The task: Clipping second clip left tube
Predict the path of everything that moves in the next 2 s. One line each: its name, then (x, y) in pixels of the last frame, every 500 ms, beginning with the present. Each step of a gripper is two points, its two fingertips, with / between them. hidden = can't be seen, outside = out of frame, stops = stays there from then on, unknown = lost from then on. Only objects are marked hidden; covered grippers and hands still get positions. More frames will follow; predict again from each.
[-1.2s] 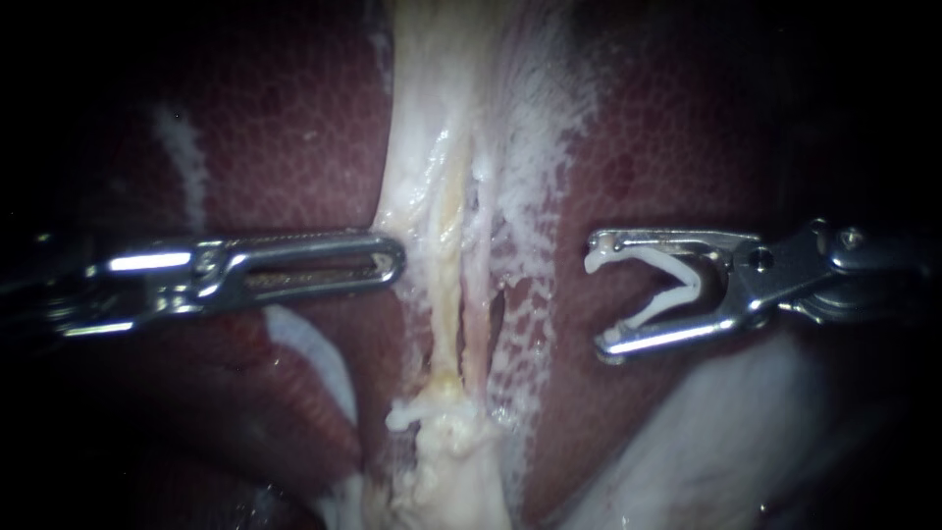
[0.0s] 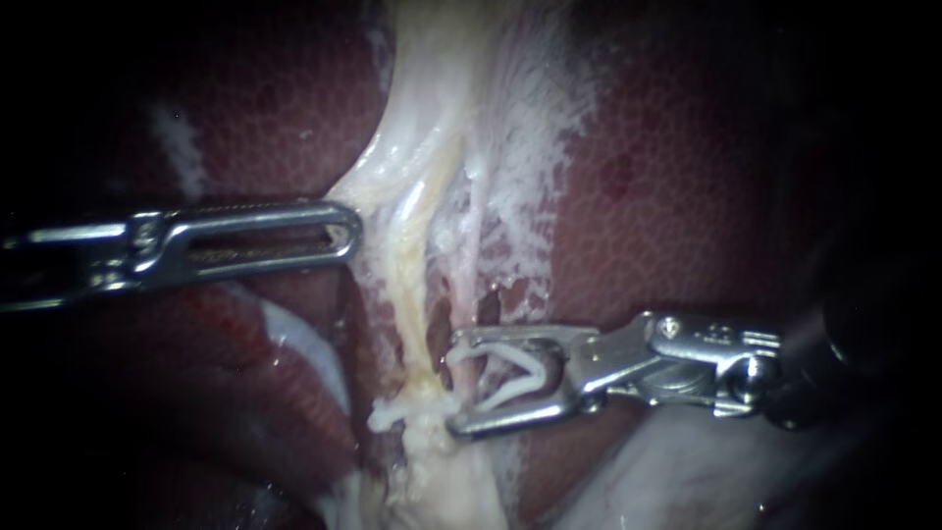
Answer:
white surgical clip: (499, 377) (463, 382) (424, 397) (401, 401) (383, 403)
right gripper: (452, 336)/(449, 428) (415, 343)/(418, 435) (377, 364)/(381, 450) (351, 381)/(354, 441) (330, 395)/(333, 434)

